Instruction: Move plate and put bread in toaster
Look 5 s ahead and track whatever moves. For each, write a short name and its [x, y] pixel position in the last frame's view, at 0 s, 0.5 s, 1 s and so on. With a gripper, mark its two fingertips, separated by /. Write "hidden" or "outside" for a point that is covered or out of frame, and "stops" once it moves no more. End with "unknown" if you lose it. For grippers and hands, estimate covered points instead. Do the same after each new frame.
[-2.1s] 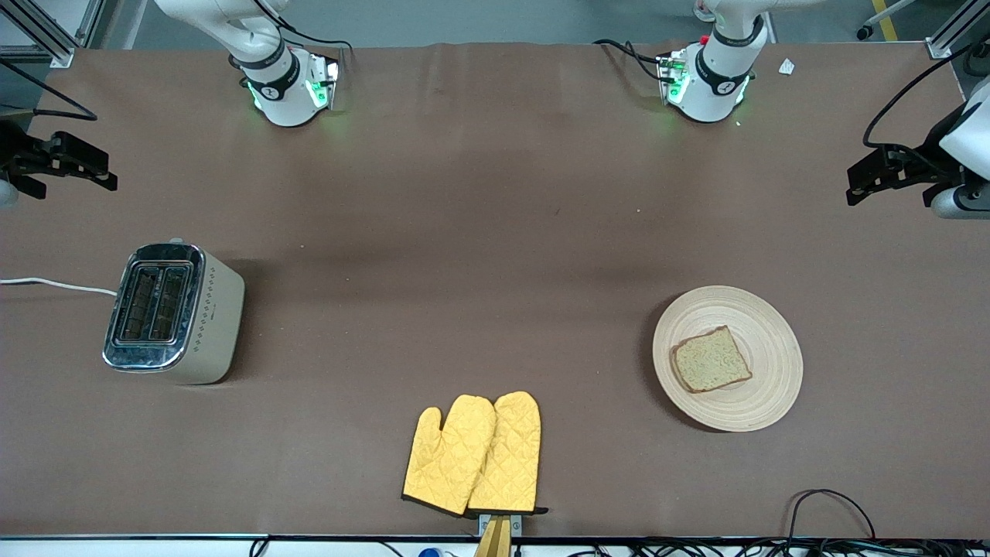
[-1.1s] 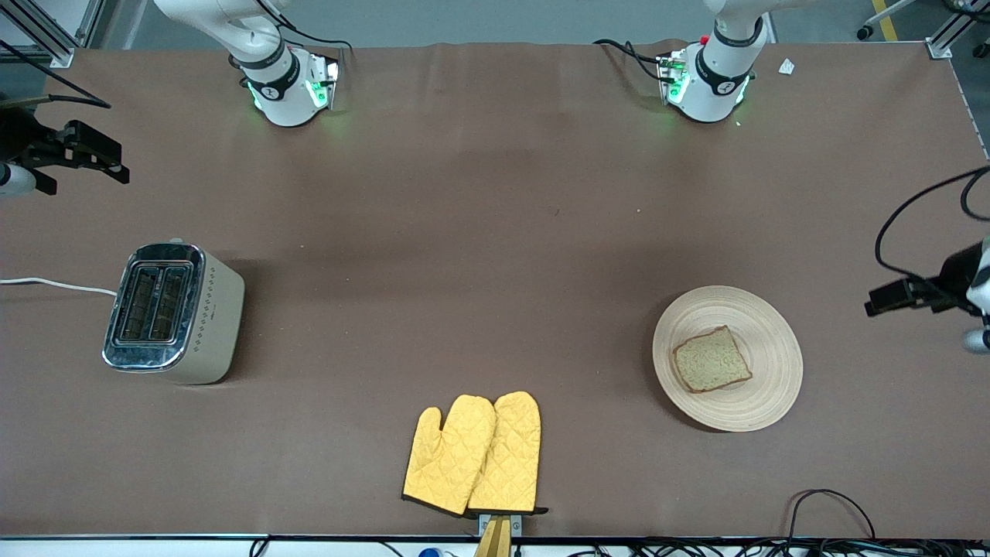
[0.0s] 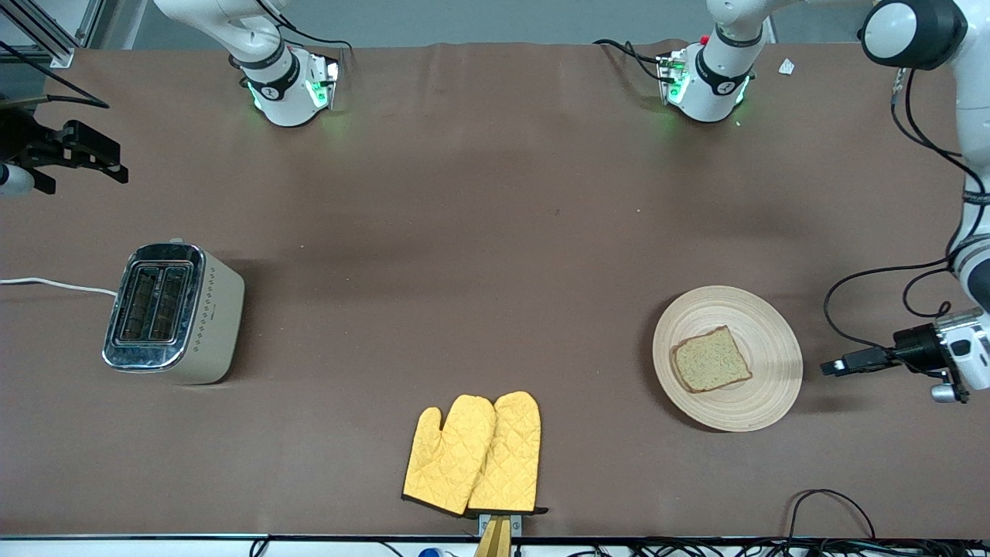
round wooden plate: [727, 357] [727, 357] [725, 357] [713, 355] [671, 344] [630, 333] [579, 314] [528, 295] [493, 294] stops
slice of bread: [710, 360] [710, 360] [708, 360] [696, 356] [654, 346] [613, 336] [563, 317] [513, 298] [479, 297] stops
robot's left gripper: [824, 371]/[835, 373] [800, 374]/[804, 375] [785, 372]/[788, 372] [781, 368]/[782, 368] [758, 369]/[758, 369] [699, 355]/[699, 356] [633, 323]/[634, 325] [583, 314]/[584, 316] [546, 307]/[548, 308] [539, 314]/[548, 321] [601, 364]/[620, 373]
robot's right gripper: [57, 188]/[125, 177] [59, 188]/[126, 177] [59, 188]/[126, 178] [58, 188]/[126, 178] [64, 188]/[130, 178] [72, 187]/[136, 175] [195, 232]/[250, 217] [318, 278]/[366, 274] [393, 287]/[438, 280] [407, 314]/[449, 307] [424, 313]/[453, 308]

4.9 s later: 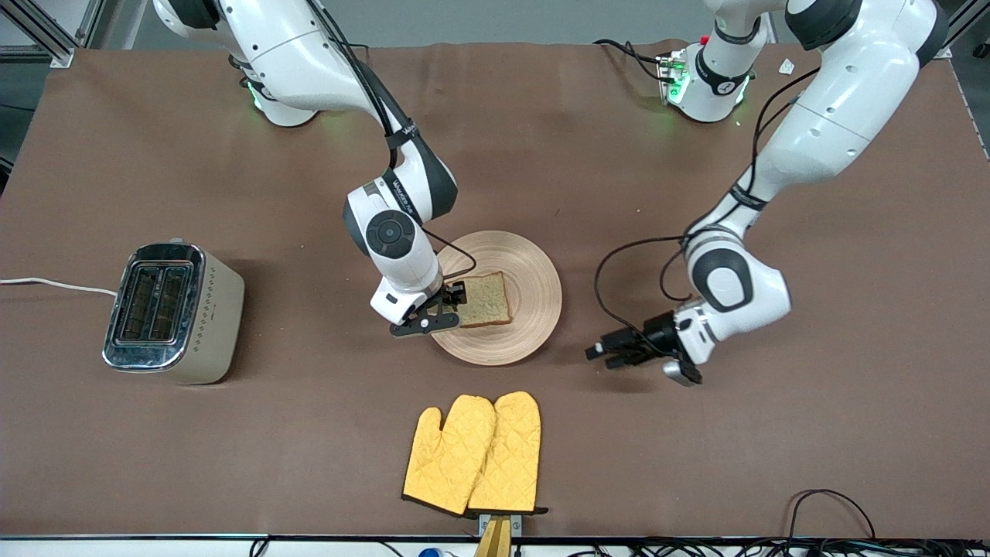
slice of bread: [475, 300] [475, 300] [475, 300] [476, 300] [477, 299] [478, 299] hidden hidden hidden [130, 266] [129, 270]
robot's left gripper: [587, 356]/[605, 365] [682, 398]/[705, 403] [773, 376]/[809, 379] [846, 280]/[906, 280] [894, 223]/[971, 218] [856, 205]/[924, 203] [850, 209]/[918, 208] [849, 216]/[916, 214] stops
robot's right gripper: [420, 313]/[454, 307] [428, 311]/[452, 307] [430, 311]/[450, 308] [438, 309]/[450, 306] [445, 307]/[446, 307] [438, 288]/[440, 288] [352, 280]/[353, 280] [252, 272]/[254, 272] [186, 265]/[188, 265] [115, 267]/[117, 267] [111, 268]/[113, 269]

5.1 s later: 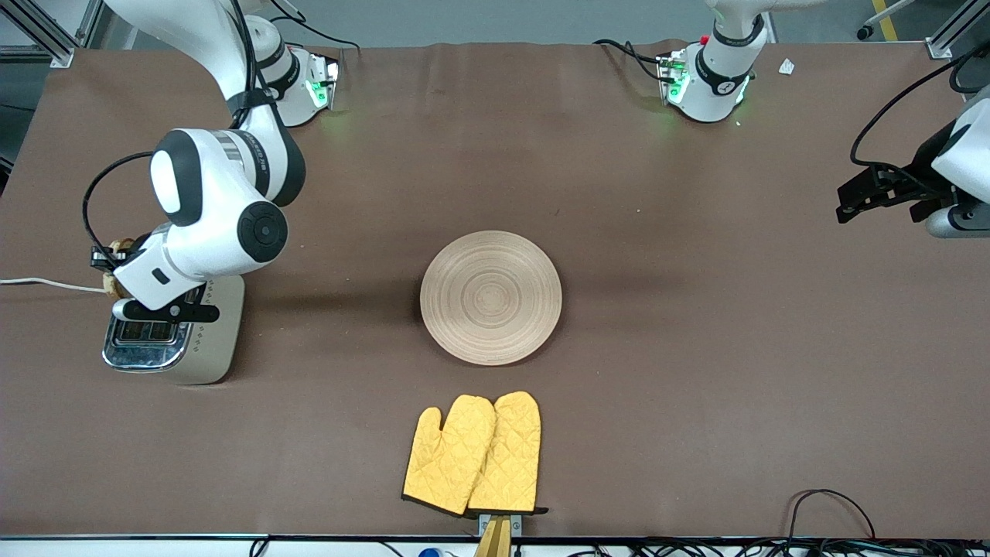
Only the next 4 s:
slice of bread: [128, 271] [118, 282] hidden hidden [156, 308] stops
robot's left gripper: [842, 217]/[909, 216] [840, 221]/[907, 221] [839, 221]/[907, 221] [837, 222]/[905, 222] [832, 221]/[900, 222] [828, 221]/[896, 222] [825, 219]/[893, 220] [820, 215]/[888, 217] [820, 204]/[887, 206]
robot's right gripper: [110, 270]/[112, 270] [98, 282]/[100, 282] [114, 293]/[115, 293] [112, 305]/[122, 305] [109, 302]/[168, 306] [80, 269]/[136, 284] [24, 159]/[87, 165] [88, 164]/[145, 165] [70, 169]/[135, 173]

